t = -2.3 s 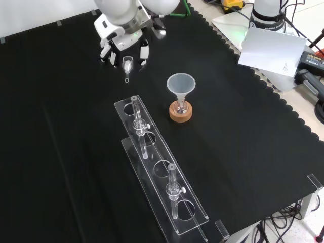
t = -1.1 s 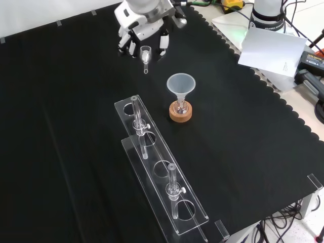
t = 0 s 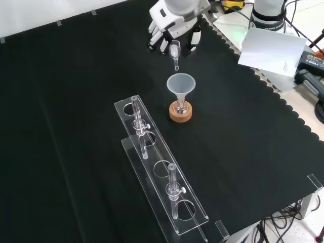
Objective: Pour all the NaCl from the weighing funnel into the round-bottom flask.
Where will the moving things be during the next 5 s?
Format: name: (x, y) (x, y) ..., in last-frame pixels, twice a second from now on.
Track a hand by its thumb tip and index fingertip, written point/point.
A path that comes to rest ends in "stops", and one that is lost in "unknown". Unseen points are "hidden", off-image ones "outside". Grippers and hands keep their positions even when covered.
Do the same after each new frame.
glass weighing funnel: (175, 52) (178, 55) (177, 56) (177, 57) (178, 59) (179, 60) (178, 61) (178, 62) stops
white NaCl powder: (174, 51) (177, 54) (176, 55) (176, 56) (177, 57) (178, 59) (177, 60) (177, 60) (178, 61) (178, 62) (179, 64)
five-fingered robot hand: (189, 54)/(165, 53) (191, 56)/(168, 57) (190, 58)/(167, 59) (190, 58)/(167, 59) (191, 59)/(167, 60) (192, 60)/(168, 62) (191, 61)/(168, 63) (191, 61)/(168, 63) (191, 61)/(168, 64) stops

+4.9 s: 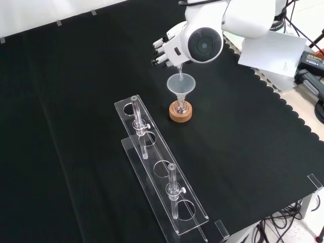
glass weighing funnel: (179, 64) (179, 64) (179, 64) (179, 64) (180, 66) (181, 66) (181, 67) (182, 68) stops
white NaCl powder: (179, 64) (179, 69) (180, 84) (181, 104) (181, 110) stops
five-fingered robot hand: (192, 62)/(169, 66) (191, 62)/(168, 66) (191, 62)/(168, 66) (191, 62)/(168, 67) (192, 63)/(169, 68) (193, 63)/(169, 69) (193, 64)/(170, 70) (194, 64)/(171, 70) stops

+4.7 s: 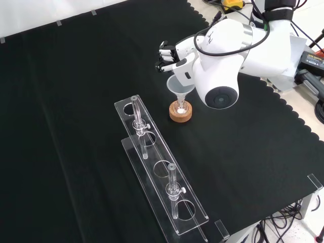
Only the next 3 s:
glass weighing funnel: (183, 69) (183, 69) (182, 68) (182, 66) (181, 63) (179, 59) (175, 55)
five-fingered robot hand: (195, 64)/(172, 71) (195, 65)/(173, 71) (194, 64)/(172, 70) (194, 62)/(171, 68) (193, 61)/(170, 65) (192, 57)/(168, 61) (189, 55)/(164, 56)

